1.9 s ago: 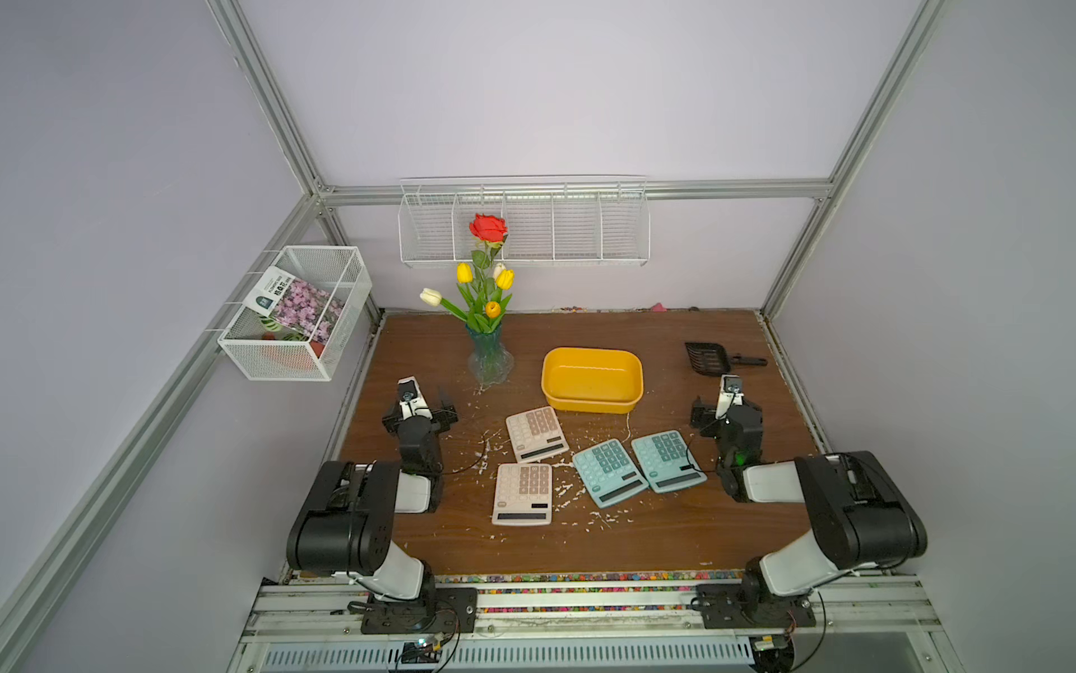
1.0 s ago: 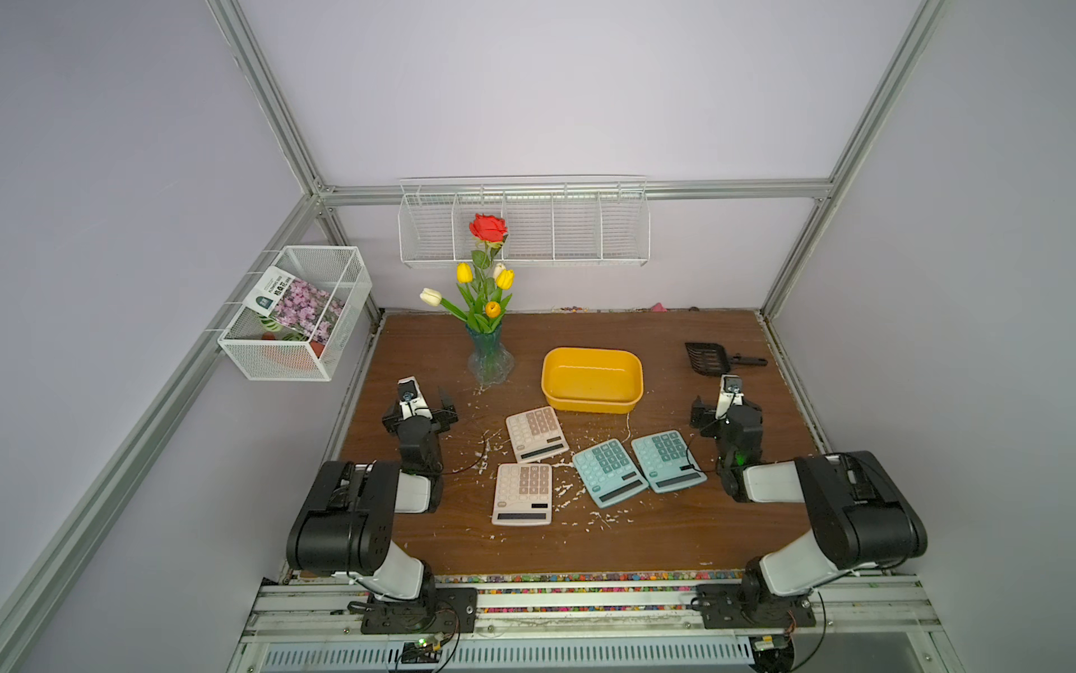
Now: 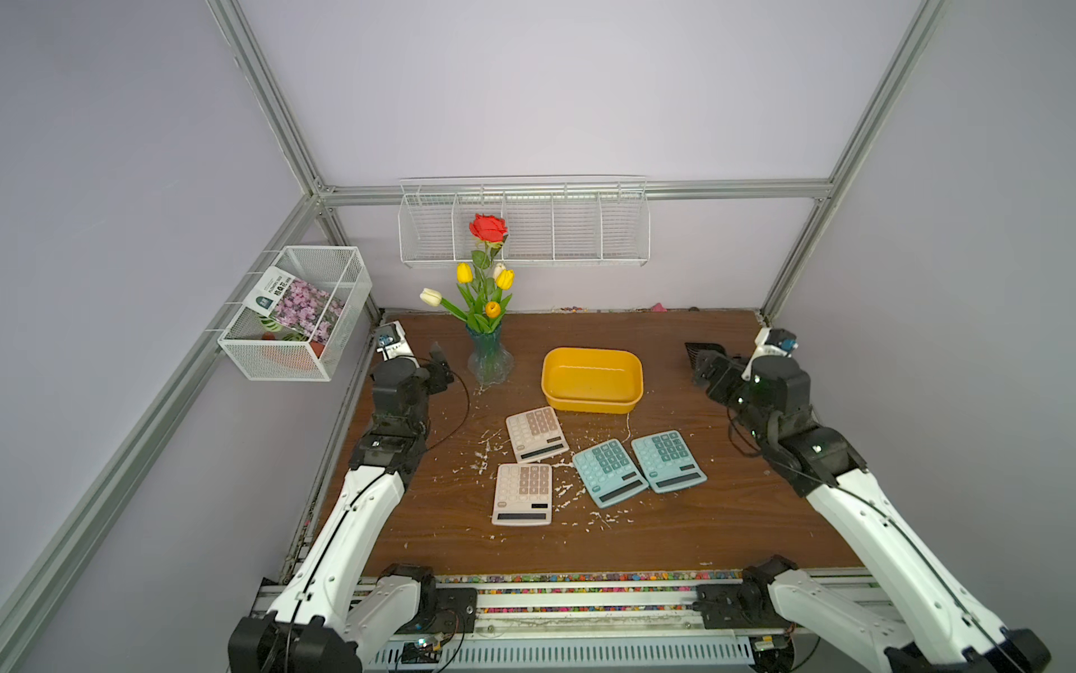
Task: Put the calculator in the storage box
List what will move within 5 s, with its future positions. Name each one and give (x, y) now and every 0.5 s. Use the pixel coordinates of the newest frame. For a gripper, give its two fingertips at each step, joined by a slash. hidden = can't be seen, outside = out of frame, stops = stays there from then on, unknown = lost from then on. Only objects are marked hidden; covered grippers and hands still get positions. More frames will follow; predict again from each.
light blue calculator: (667, 461) (667, 461) (667, 461) (665, 459) (663, 458) (662, 458) (664, 458) (670, 461) (676, 449) (662, 415) (616, 380)
robot's left gripper: (398, 358)/(436, 346) (414, 397)/(446, 386) stops
robot's right gripper: (698, 356)/(738, 376) (693, 484)/(714, 519) (686, 489)/(697, 516) (677, 488)/(683, 505) (675, 481)/(680, 497) (671, 475)/(674, 489) (673, 476)/(675, 487) (674, 474)/(675, 478) (708, 476)/(709, 479) (684, 424)/(687, 427) (637, 378)/(640, 380)

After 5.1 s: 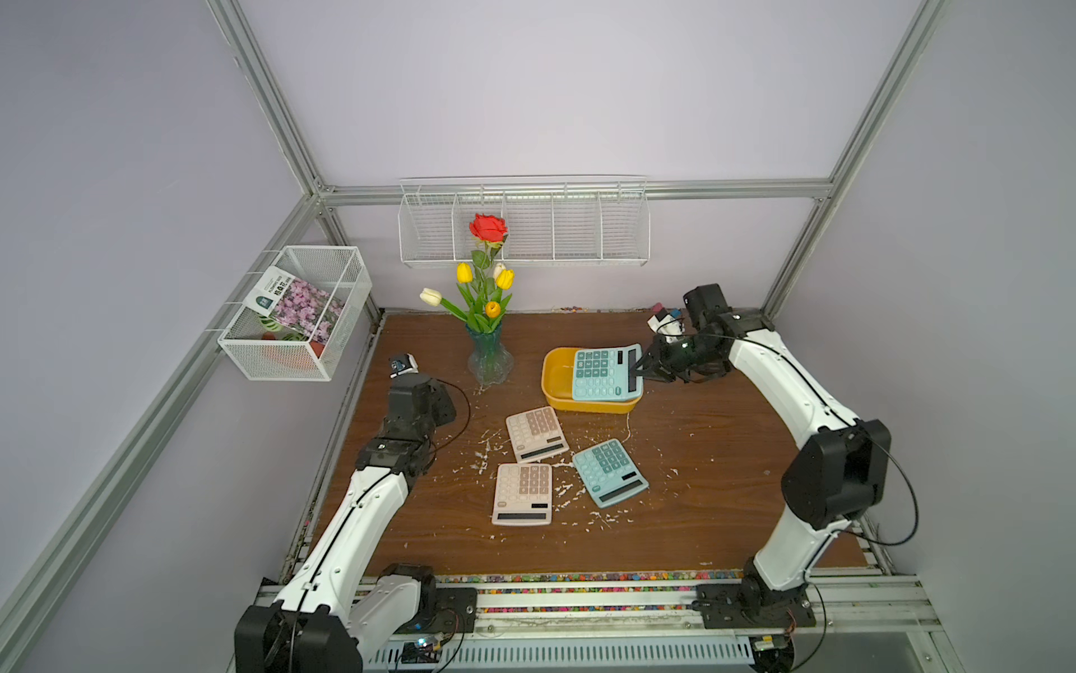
robot's right gripper: (631, 373)/(634, 374) (621, 367)/(624, 368) (621, 370)/(623, 371) (623, 379)/(625, 381) (624, 379)/(627, 381) (625, 381)/(630, 384) (624, 383)/(631, 386) (624, 371)/(636, 377) (634, 433)/(646, 446) (636, 476)/(646, 493) (622, 478)/(630, 494)

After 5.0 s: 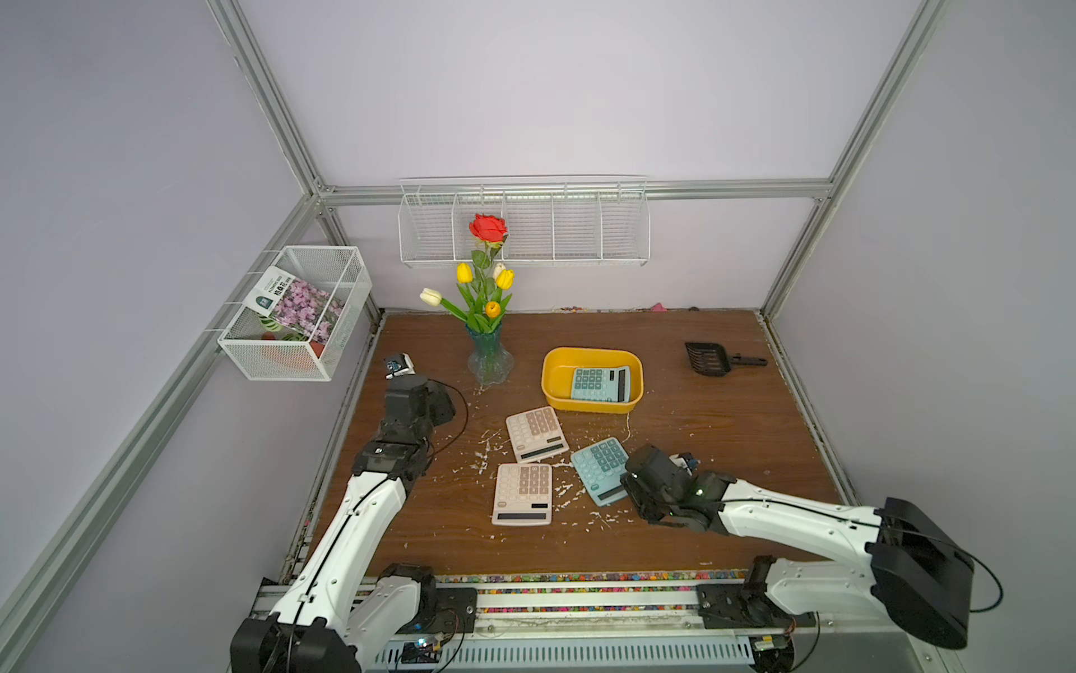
light blue calculator: (607, 471) (603, 469) (600, 466) (607, 463) (616, 454) (597, 422) (585, 390) (586, 378) (588, 369) (587, 373) (589, 379)
robot's right gripper: (622, 478)/(631, 494) (614, 481)/(620, 493) (612, 482)/(616, 490) (617, 477)/(619, 481) (643, 473)/(645, 476) (619, 426)/(622, 429) (607, 382)/(610, 384) (607, 373)/(610, 375) (608, 364)/(610, 366) (608, 368)/(610, 370) (609, 375)/(612, 377)

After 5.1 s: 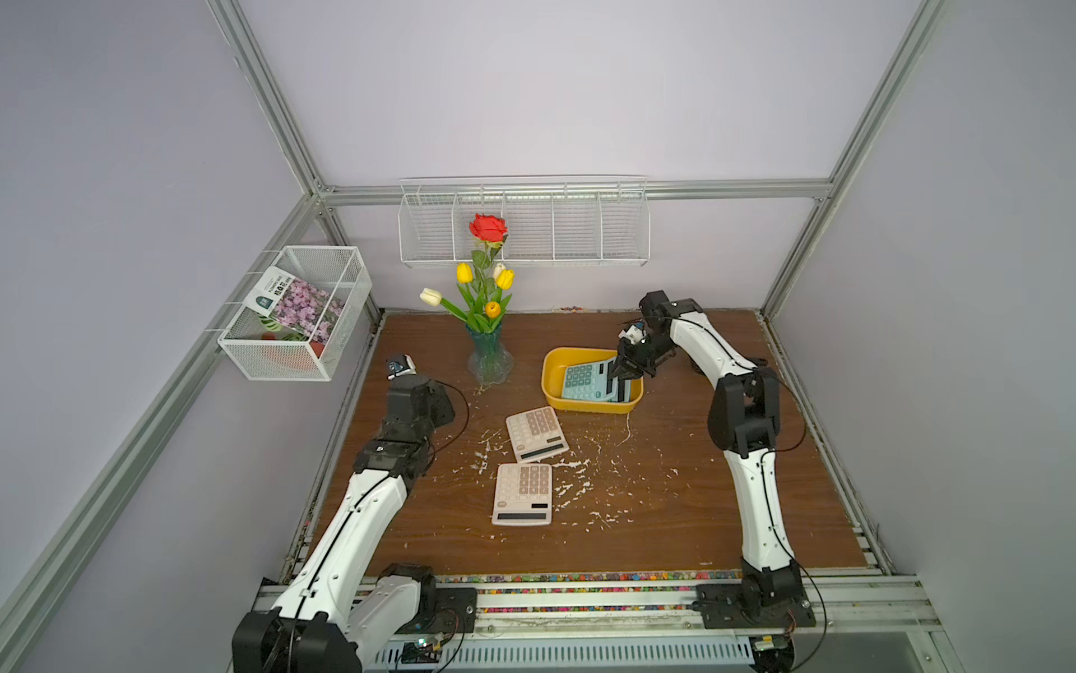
robot's right gripper: (609, 377)/(612, 379) (608, 377)/(612, 379) (607, 380)/(614, 384) (611, 366)/(622, 373) (610, 404)/(625, 415) (565, 441)/(576, 457) (542, 445)/(551, 461) (539, 444)/(547, 461) (538, 450)/(544, 465) (538, 450)/(543, 463) (538, 449)/(540, 454)

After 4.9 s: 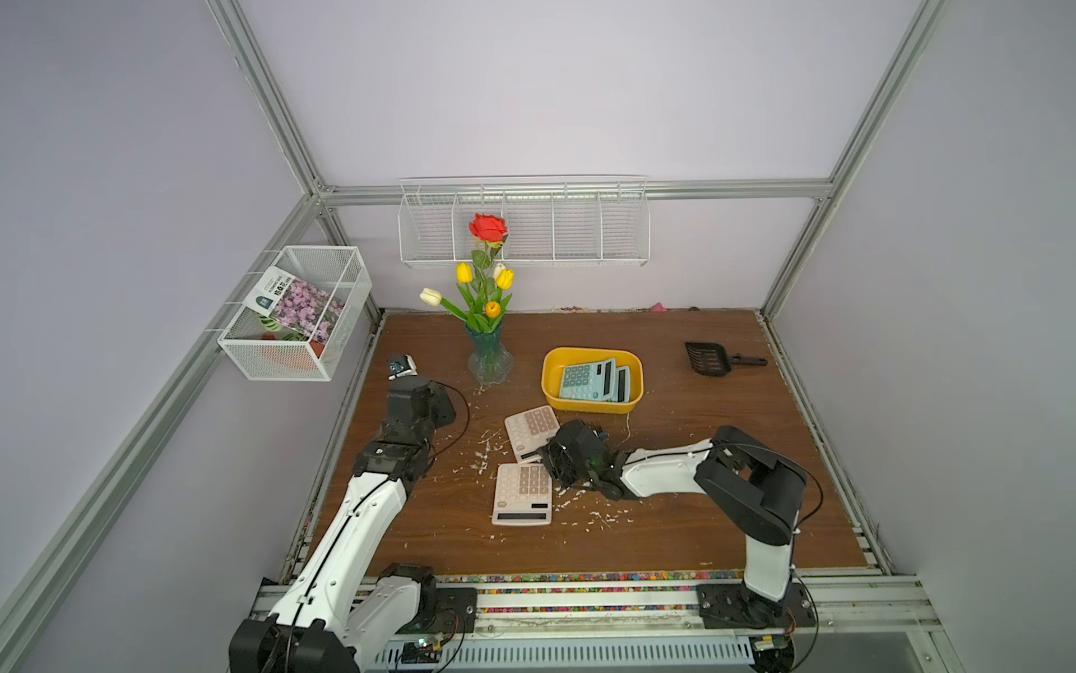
pink calculator: (535, 434) (538, 436) (543, 444) (555, 430) (580, 379) (582, 370) (583, 375) (583, 368) (580, 372) stops
robot's right gripper: (538, 450)/(540, 456) (546, 452)/(547, 455) (557, 456)/(558, 460) (574, 440)/(577, 443) (603, 383)/(606, 385) (603, 371)/(606, 373) (605, 375)/(607, 377) (604, 367)/(607, 368) (600, 369)/(603, 371) (594, 376)/(597, 377) (594, 376)/(597, 377)

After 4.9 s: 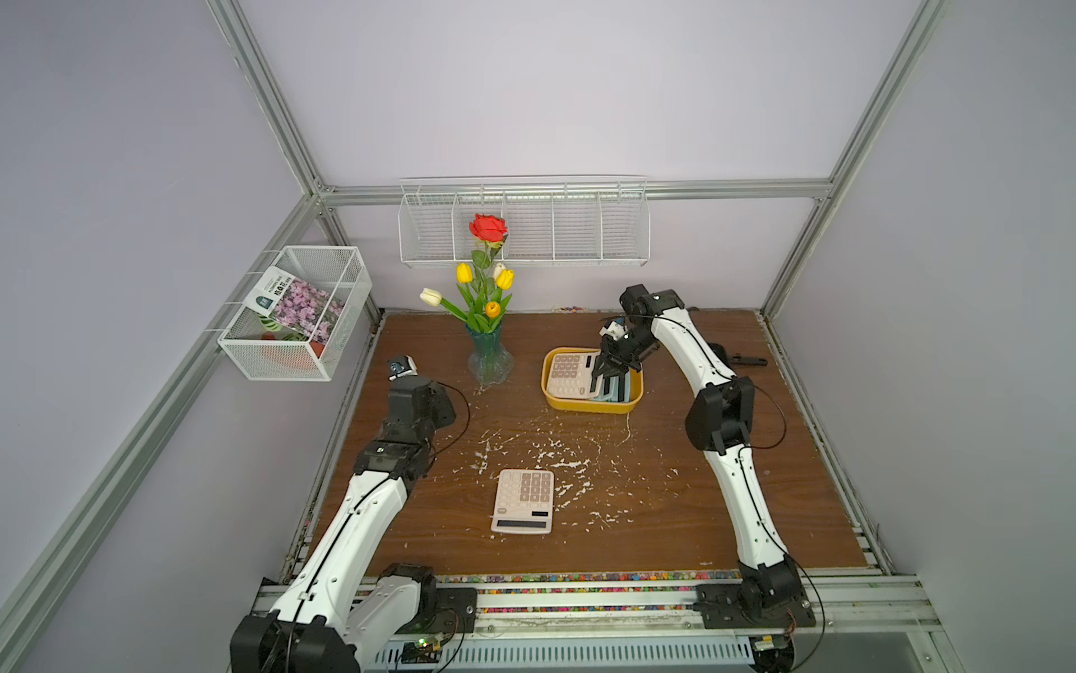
robot's left gripper: (415, 401)/(441, 391) (415, 401)/(441, 391) (415, 401)/(441, 391) (415, 401)/(441, 391) (415, 401)/(441, 391) (415, 401)/(441, 391) (415, 401)/(441, 391) (415, 401)/(441, 391) (415, 401)/(441, 391) (415, 404)/(441, 393) (466, 472)/(478, 445)
robot's right gripper: (594, 376)/(597, 377) (593, 378)/(596, 380) (593, 378)/(596, 380) (586, 377)/(595, 382) (586, 376)/(598, 382) (593, 374)/(598, 376) (593, 370)/(597, 371) (588, 371)/(594, 374) (587, 369)/(601, 375) (615, 349)/(633, 357) (631, 362)/(648, 372)

